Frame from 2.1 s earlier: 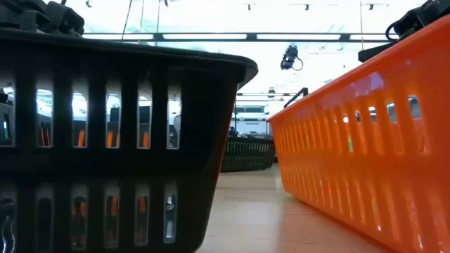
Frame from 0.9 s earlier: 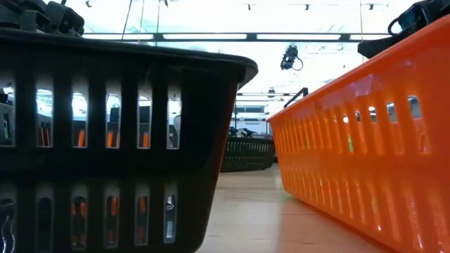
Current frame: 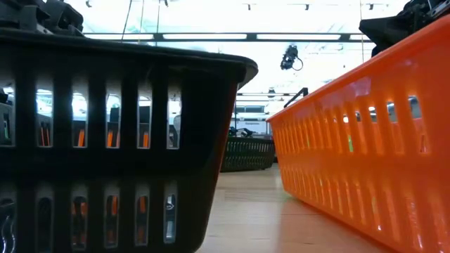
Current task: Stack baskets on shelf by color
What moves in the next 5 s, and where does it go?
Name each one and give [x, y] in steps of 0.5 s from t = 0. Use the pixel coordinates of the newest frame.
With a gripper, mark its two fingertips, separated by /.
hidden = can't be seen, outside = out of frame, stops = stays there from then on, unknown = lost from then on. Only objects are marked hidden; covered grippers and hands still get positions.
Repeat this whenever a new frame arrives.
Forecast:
green plastic basket: [329, 159] [329, 159] [329, 159] [329, 159] [329, 159] [329, 159] [329, 159] [329, 159] [323, 136] [267, 91] [251, 90]
robot's left gripper: [124, 53]/[122, 51] [124, 31]/[122, 28] [137, 56]/[137, 50] [153, 60]/[155, 51] [157, 69]/[160, 63] stops
robot's right gripper: [358, 26]/[357, 27] [355, 29]/[354, 30] [351, 27]/[348, 33] [328, 31]/[325, 41] [314, 63]/[307, 69] [321, 119]/[309, 119] [323, 143]/[313, 143] [320, 152]/[313, 151] [314, 136]/[313, 136] [262, 77]/[262, 77] [258, 88]/[258, 88]

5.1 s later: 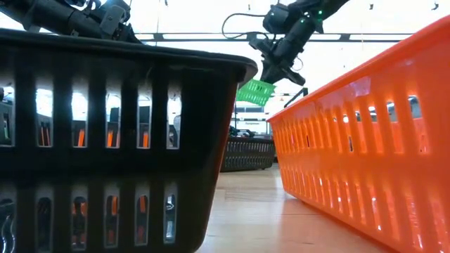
green plastic basket: [250, 91] [257, 100] [259, 96] [260, 91] [261, 88] [258, 87] [255, 86] [251, 90] [247, 100] [248, 107] [251, 112]
robot's left gripper: [157, 67]/[160, 61] [158, 65]/[160, 59] [174, 32]/[175, 33] [221, 50]/[217, 55] [243, 71]/[237, 79] [233, 82]/[232, 82] [229, 83]/[229, 83] [225, 88]/[225, 89] [214, 101]/[214, 101] [236, 103]/[235, 103] [238, 110]/[237, 111]
robot's right gripper: [258, 91]/[258, 92] [267, 101]/[268, 101] [259, 87]/[259, 88] [265, 90]/[266, 90] [268, 88]/[268, 89] [265, 85]/[265, 86] [266, 83]/[268, 87] [263, 77]/[268, 87] [275, 42]/[279, 56] [302, 2]/[301, 22] outside/[308, 3]

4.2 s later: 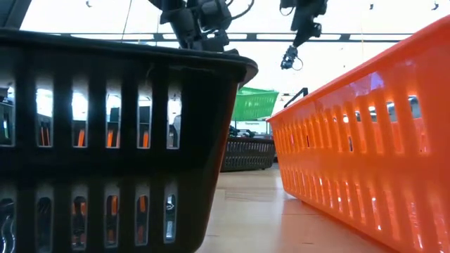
green plastic basket: [245, 104] [249, 109] [253, 114] [255, 116] [255, 116] [256, 117] [258, 115] [262, 112] [266, 109] [269, 117] [270, 131]
robot's left gripper: [221, 99]/[221, 99] [234, 121]/[234, 121] [234, 110]/[234, 111] [236, 120]/[236, 120] [240, 118]/[239, 119] [241, 118]/[239, 119] [240, 108]/[237, 110] [233, 88]/[227, 92] [227, 70]/[225, 68] [242, 44]/[242, 40] [247, 41]/[248, 39]
robot's right gripper: [292, 29]/[294, 45] outside/[305, 13] outside/[306, 8] [301, 46]/[293, 55] [286, 97]/[276, 92] [277, 125]/[270, 119] [273, 127]/[273, 127] [273, 128]/[273, 128] [264, 123]/[264, 123] [264, 126]/[264, 126] [265, 140]/[265, 140]

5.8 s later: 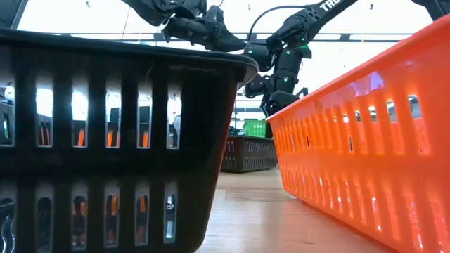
black plastic basket: [243, 154] [243, 154] [243, 154] [243, 154] [243, 154] [243, 154] [243, 154] [243, 154] [240, 143] [212, 96] [197, 97]
robot's left gripper: [245, 47]/[245, 44] [244, 50]/[244, 47] [242, 55]/[242, 52] [230, 79]/[230, 78] [217, 75]/[213, 72] [222, 116]/[214, 115] [220, 131]/[202, 130] [220, 151]/[213, 152] [217, 130]/[217, 130] [195, 82]/[195, 82] [191, 98]/[191, 98]
robot's right gripper: [267, 140]/[266, 140] [268, 137]/[265, 135] [270, 88]/[269, 89] [295, 33]/[293, 44] [326, 54]/[322, 67] [350, 55]/[342, 68] [350, 54]/[342, 67] [348, 53]/[340, 66] [346, 55]/[338, 66] [307, 47]/[307, 55] [287, 38]/[291, 47]

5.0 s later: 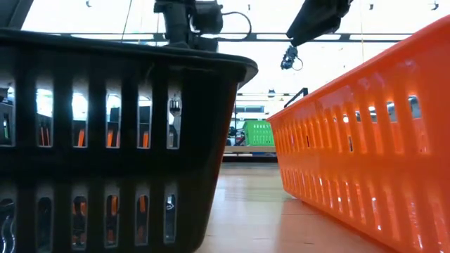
black plastic basket: [197, 97] [202, 113] [207, 128] [209, 131] stops
robot's left gripper: [191, 98]/[191, 98] [207, 113]/[207, 113] [215, 126]/[215, 126] [216, 131]/[216, 131] [217, 131]/[217, 131] [220, 129]/[220, 130] [216, 131]/[215, 131] [211, 132]/[210, 132] [217, 111]/[216, 112] [178, 89]/[175, 85] [143, 110]/[136, 107]
robot's right gripper: [287, 38]/[291, 47] [291, 43]/[295, 50] [291, 43]/[294, 50] [291, 43]/[294, 50] [291, 43]/[294, 50] [292, 43]/[294, 50] [292, 43]/[294, 50] [292, 43]/[294, 50] [292, 43]/[294, 50] [294, 44]/[296, 51] [298, 36]/[299, 46]

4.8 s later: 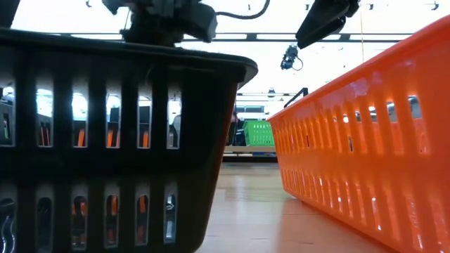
orange plastic basket: [100, 167] [100, 167] [100, 167] [116, 157] [133, 146] [150, 136] [155, 135] [160, 133] stops
robot's left gripper: [156, 101]/[148, 97] [142, 122]/[137, 120] [137, 141]/[132, 140] [142, 141]/[141, 141] [154, 112]/[154, 112] [157, 115]/[157, 115] [162, 116]/[162, 116] [173, 113]/[172, 113] [179, 111]/[179, 111] [180, 112]/[179, 114] [181, 104]/[179, 107]
robot's right gripper: [296, 40]/[298, 48] [297, 31]/[298, 43] [298, 30]/[299, 42] [298, 30]/[298, 42] [298, 30]/[298, 42] [298, 30]/[298, 41] [298, 30]/[298, 41] [298, 30]/[298, 41] [298, 30]/[298, 41] [297, 31]/[297, 42] [296, 33]/[296, 43]

